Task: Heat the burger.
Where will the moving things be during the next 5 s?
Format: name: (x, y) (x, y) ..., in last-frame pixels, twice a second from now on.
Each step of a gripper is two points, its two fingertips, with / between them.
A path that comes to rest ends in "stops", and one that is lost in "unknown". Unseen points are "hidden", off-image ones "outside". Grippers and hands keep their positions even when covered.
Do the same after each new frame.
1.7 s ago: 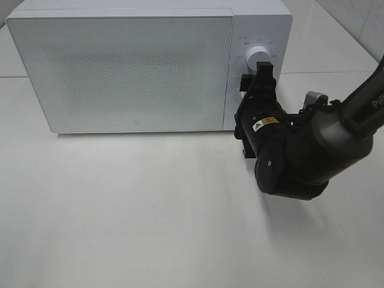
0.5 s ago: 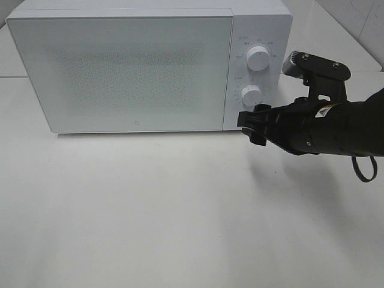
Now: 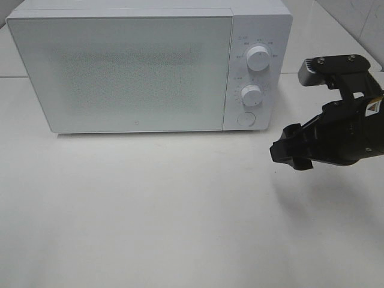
black robot gripper: (275, 154)/(288, 133) (310, 164)/(332, 149) (344, 175)/(375, 165) outside outside outside outside outside outside (359, 92)/(375, 85) (346, 105)/(356, 94)

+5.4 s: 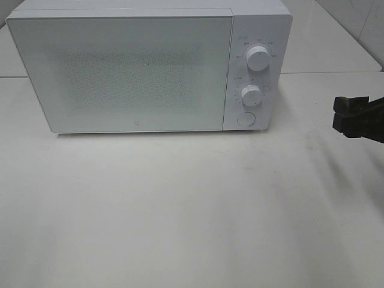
black robot gripper: (335, 122)/(337, 104) (293, 139)/(299, 117) (261, 160)/(272, 135) (267, 147)/(274, 126) (274, 135)/(276, 118) (269, 138)/(271, 125) (264, 141)/(265, 132) (259, 141)/(260, 136) (255, 135)/(256, 129) (250, 128)/(251, 123) (246, 124)/(247, 118)

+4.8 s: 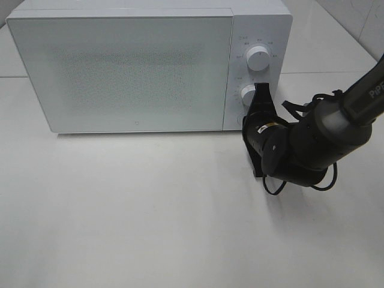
white microwave door: (128, 73) (128, 73) (128, 73) (126, 83) (104, 112) (91, 124) stops
black robot gripper: (247, 125)/(248, 119) (244, 122)/(245, 116) (244, 122)/(244, 117) (244, 120)/(244, 115) (243, 119)/(244, 115) (243, 119)/(244, 114) (242, 122)/(243, 117) (240, 128)/(242, 122) (237, 133)/(241, 129) (240, 164)/(243, 158) (257, 194)/(254, 187)

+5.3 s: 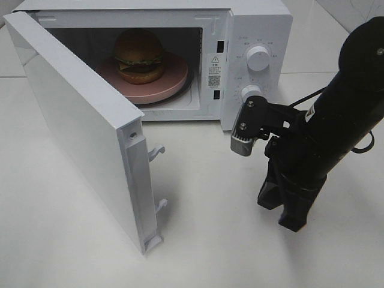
pink plate: (142, 77) (142, 77) (142, 77) (142, 77) (142, 77) (142, 77) (142, 77) (142, 77) (142, 77) (149, 74) (149, 80)
burger: (139, 56) (139, 56) (139, 56) (139, 56) (139, 56) (139, 56) (139, 56) (139, 56) (139, 56) (148, 55) (145, 62)
black robot gripper: (268, 208)/(261, 201) (277, 190)/(263, 187) (286, 173)/(264, 172) (271, 153)/(249, 152) (231, 131)/(216, 130) (207, 120)/(195, 117) (187, 114)/(178, 107) (168, 107)/(161, 97) (168, 101)/(163, 90) (170, 98)/(167, 91) (174, 102)/(171, 94)

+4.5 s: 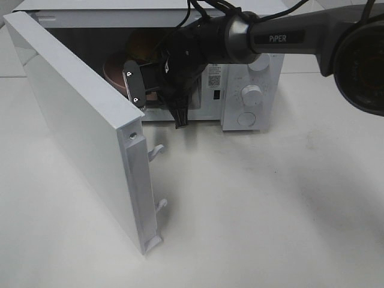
pink plate: (149, 74) (149, 81) (149, 88) (148, 97) (157, 103) (174, 109) (187, 113) (201, 118) (229, 129) (268, 145) (325, 169)
burger: (148, 55) (145, 62) (142, 71) (139, 80) (146, 85) (161, 85) (175, 87) (189, 89) (216, 97) (255, 109) (314, 127)
black robot gripper: (170, 98)/(167, 91) (174, 102)/(171, 95) (178, 107)/(175, 99) (182, 112)/(179, 105) (196, 114)/(194, 107) (217, 122)/(214, 115) (230, 139)/(227, 131) (244, 155)/(241, 148) (275, 174)/(269, 164) (316, 197)/(309, 186) (372, 227)/(364, 214)

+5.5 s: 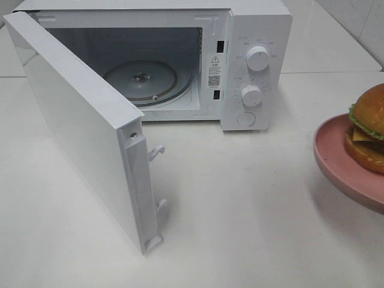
pink plate: (383, 165) (383, 149) hidden hidden hidden (383, 221) stops
black robot gripper: outside outside outside outside (376, 243)/(380, 229) (364, 255)/(379, 233) (377, 242)/(350, 207) outside outside outside outside

